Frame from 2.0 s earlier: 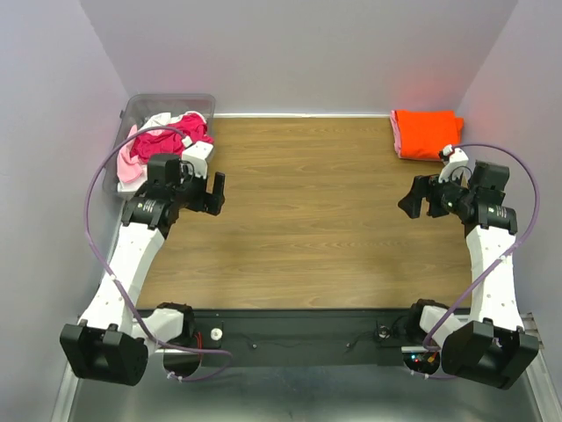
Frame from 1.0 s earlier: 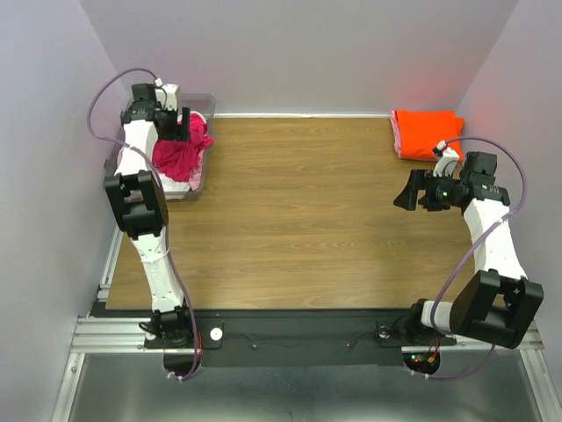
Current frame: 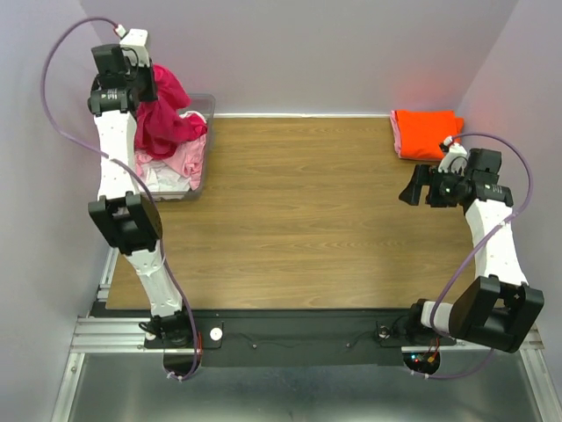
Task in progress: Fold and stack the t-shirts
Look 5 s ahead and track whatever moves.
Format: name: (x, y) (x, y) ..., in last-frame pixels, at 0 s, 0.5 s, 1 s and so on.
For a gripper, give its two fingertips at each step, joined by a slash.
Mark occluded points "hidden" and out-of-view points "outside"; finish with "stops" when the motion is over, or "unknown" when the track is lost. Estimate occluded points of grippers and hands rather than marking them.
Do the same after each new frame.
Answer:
magenta t-shirt: (164, 119) (249, 110) (360, 156) (353, 245) (353, 245) (353, 245) (341, 228) (339, 224) stops
robot's left gripper: (154, 87)/(157, 87) (277, 73)/(279, 75) (303, 73)/(305, 76) (224, 183)/(242, 188) (272, 193)/(284, 209) (287, 204)/(287, 204) (252, 172)/(252, 172) stops
robot's right gripper: (400, 195)/(425, 197) (399, 188)/(423, 188) (403, 188)/(428, 189) (410, 205)/(438, 200) (403, 252)/(420, 245) (399, 261)/(402, 260) (404, 205)/(404, 205) (395, 231)/(401, 227) (386, 270)/(390, 265) (390, 271)/(394, 266) (393, 261)/(394, 260)

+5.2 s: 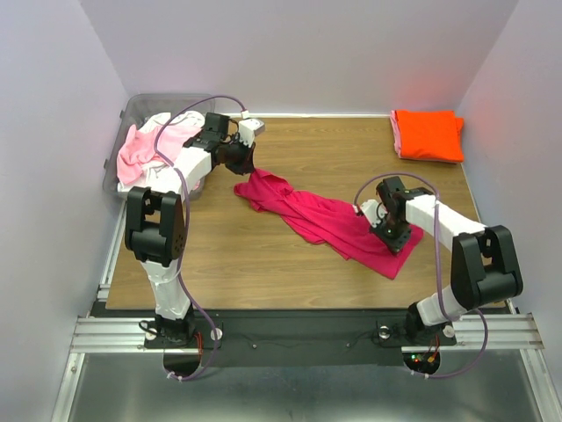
magenta t-shirt: (338, 222) (333, 216) (328, 217) (322, 222) (322, 222) (324, 219) (326, 212) (324, 190) (313, 81) (312, 113) (308, 213)
robot's left gripper: (254, 170)/(254, 170) (247, 148)/(247, 148) (240, 186)/(240, 186) (230, 214)/(237, 223) (258, 201)/(267, 215) (245, 231)/(252, 242) (230, 217)/(230, 217) (223, 144)/(223, 144) (207, 15)/(207, 15) (207, 97)/(207, 97) (208, 222)/(217, 247)
robot's right gripper: (394, 253)/(394, 253) (405, 213)/(405, 213) (413, 231)/(413, 231) (410, 252)/(410, 252) (409, 253)/(409, 253) (409, 253)/(409, 253) (412, 252)/(412, 252) (426, 174)/(426, 174) (451, 29)/(451, 29) (429, 111)/(429, 111) (419, 229)/(430, 209)

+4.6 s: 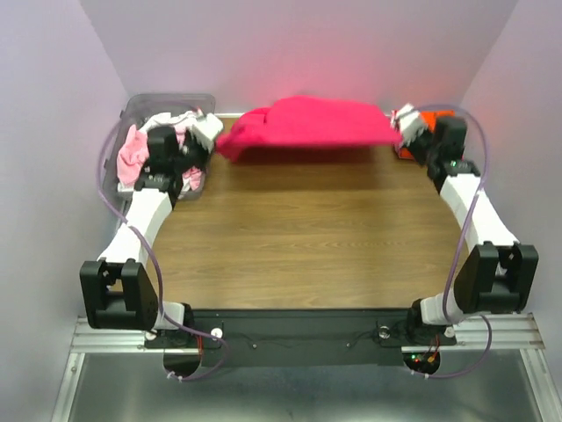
magenta t-shirt: (312, 126) (307, 235) (309, 239) (311, 243) (311, 241) (311, 241) (311, 241) (311, 241) (311, 240) (308, 231) (309, 180)
robot's left gripper: (216, 150)/(216, 150) (205, 225)/(214, 254) (224, 193)/(232, 205) (242, 203)/(244, 205) (229, 225)/(233, 229) (256, 134)/(268, 143) (268, 154)/(281, 163) (280, 156)/(291, 164) (287, 159)/(287, 159) (279, 152)/(279, 152) (240, 75)/(240, 75)
robot's right gripper: (422, 143)/(422, 143) (418, 232)/(430, 211) (400, 221)/(406, 214) (403, 242)/(405, 239) (397, 202)/(403, 197) (424, 188)/(438, 182) (415, 199)/(430, 196) (413, 196)/(427, 193) (416, 197)/(421, 196) (407, 197)/(407, 197) (430, 147)/(430, 147)

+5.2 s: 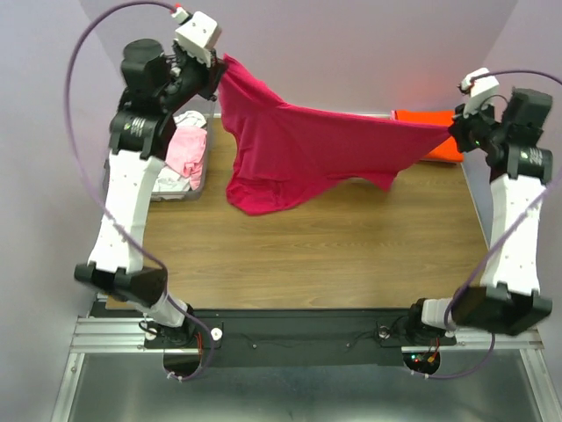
magenta t-shirt: (311, 145) (300, 163) (292, 227) (323, 274) (320, 263) (320, 243) (320, 239) (320, 238) (320, 238) (317, 240) (315, 241)
robot's left gripper: (226, 62)/(226, 62) (154, 87)/(154, 87) (115, 137)/(115, 137) (215, 171)/(215, 171) (236, 168)/(236, 168) (248, 144)/(248, 144) (252, 144)/(252, 144) (241, 155)/(251, 161) (227, 189)/(235, 195) (213, 196)/(219, 200) (236, 137)/(247, 143)
robot's right gripper: (452, 127)/(452, 127) (512, 102)/(512, 102) outside (455, 166)/(455, 166) (425, 175)/(425, 175) (419, 168)/(419, 168) (417, 163)/(417, 163) (415, 162)/(415, 162) (416, 162)/(416, 162) (415, 165)/(415, 165) (412, 166)/(412, 166)

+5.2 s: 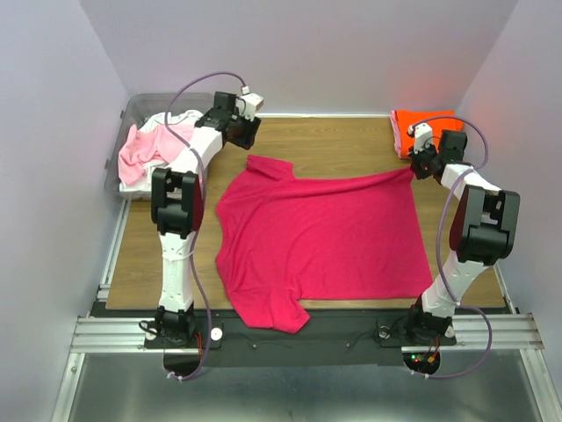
robot's left gripper: (242, 137)/(254, 143) (249, 157)/(258, 161) (254, 143)/(254, 143) (252, 127)/(252, 127) (249, 139)/(249, 139) (245, 177)/(245, 177) (248, 217)/(248, 217) (240, 209)/(249, 221) (257, 205)/(267, 216) (267, 209)/(276, 220) (274, 210)/(278, 215)
robot's right gripper: (412, 166)/(412, 166) (411, 169)/(411, 169) (410, 170)/(410, 170) (411, 161)/(411, 161) (417, 162)/(417, 162) (420, 176)/(420, 176) (417, 199)/(417, 199) (416, 206)/(423, 198) (405, 207)/(411, 202) (406, 219)/(412, 213) (411, 215)/(418, 207)

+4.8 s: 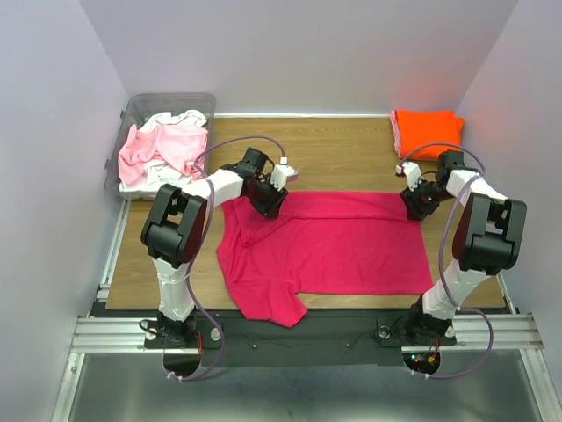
robot's left gripper: (272, 210)/(278, 217) (281, 211)/(281, 212) (271, 225)/(275, 231) (259, 226)/(265, 234) (247, 228)/(254, 238) (246, 240)/(247, 240) (244, 224)/(244, 224) (240, 226)/(240, 226) (237, 236)/(237, 236) (227, 216)/(235, 226) (226, 186)/(235, 194)
robot's right gripper: (409, 218)/(416, 211) (413, 215)/(420, 207) (412, 224)/(420, 214) (416, 219)/(417, 218) (416, 219)/(416, 219) (416, 219)/(416, 219) (417, 217)/(417, 217) (421, 212)/(421, 212) (420, 221)/(420, 221) (419, 220)/(424, 211) (407, 200)/(414, 196)

